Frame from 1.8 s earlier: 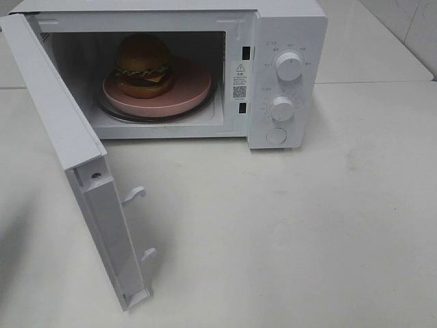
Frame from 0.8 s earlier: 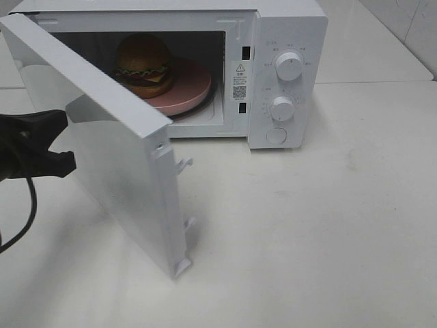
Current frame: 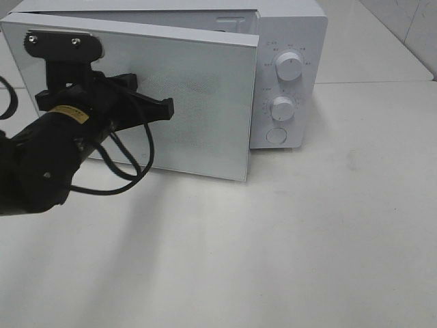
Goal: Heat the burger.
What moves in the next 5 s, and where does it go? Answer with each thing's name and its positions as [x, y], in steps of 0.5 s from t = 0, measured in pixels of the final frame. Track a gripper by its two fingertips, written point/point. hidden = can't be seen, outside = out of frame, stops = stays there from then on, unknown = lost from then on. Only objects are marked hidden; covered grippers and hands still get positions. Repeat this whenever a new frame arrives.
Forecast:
white microwave door: [135, 95] [138, 83] stops
left gripper: [130, 78]/[135, 82] [169, 61]/[175, 64] [182, 65]/[188, 68] [193, 115]/[196, 120] [236, 210]/[231, 221] [127, 194]/[119, 206] outside outside outside outside outside

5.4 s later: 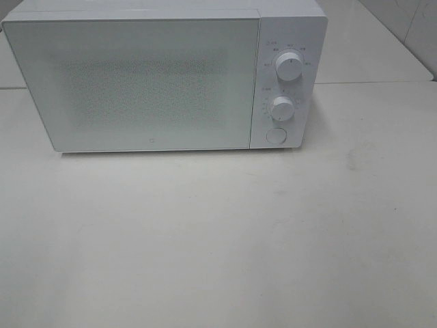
right gripper: outside outside outside outside outside [406, 64]/[436, 58] [387, 72]/[420, 70] [354, 86]/[394, 89] [318, 116]/[362, 122] [296, 140]/[339, 144] [285, 136]/[327, 139]

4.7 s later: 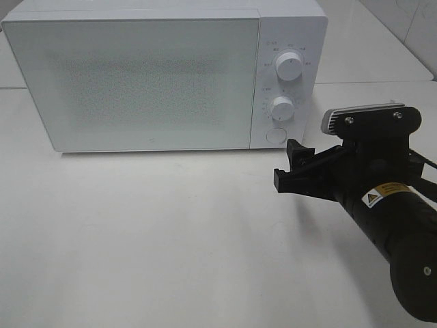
right gripper: [291, 144]/[335, 148] [281, 130]/[321, 133] [271, 116]/[308, 118] [266, 107]/[300, 109] [268, 106]/[297, 108] [269, 104]/[295, 107] [271, 103]/[293, 107] [273, 102]/[292, 111] [274, 101]/[290, 114] [277, 99]/[287, 117] [280, 97]/[283, 119]

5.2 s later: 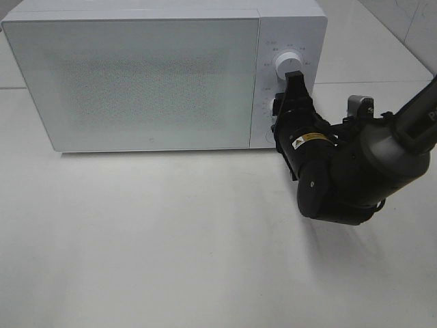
right gripper: [281, 97]/[281, 119] [285, 98]/[279, 119] [287, 98]/[277, 118] [284, 96]/[275, 121] [283, 90]/[278, 127] [260, 103]/[267, 131] [241, 142]/[256, 161] [275, 210]/[298, 219] [356, 237]/[372, 250] outside outside

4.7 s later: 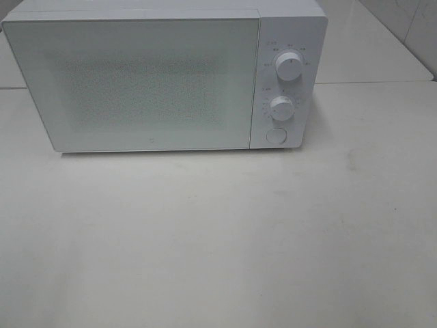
right gripper: outside outside outside outside outside outside outside [394, 97]/[401, 97] [356, 128]/[363, 128] [318, 159]/[324, 159] [291, 146]/[297, 146]

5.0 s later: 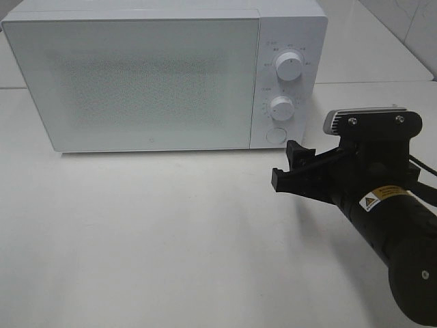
white microwave door: [138, 83] [138, 83] [138, 83] [138, 83] [138, 83] [138, 83] [138, 83] [138, 83] [138, 83] [138, 83] [128, 108]
right gripper: [289, 146]/[295, 146] [298, 153]/[302, 158] [304, 153]/[306, 159] [300, 155]/[301, 162] [286, 163]/[287, 169] [281, 148]/[281, 154] [280, 138]/[280, 144] [276, 133]/[277, 139] [275, 133]/[276, 139] stops

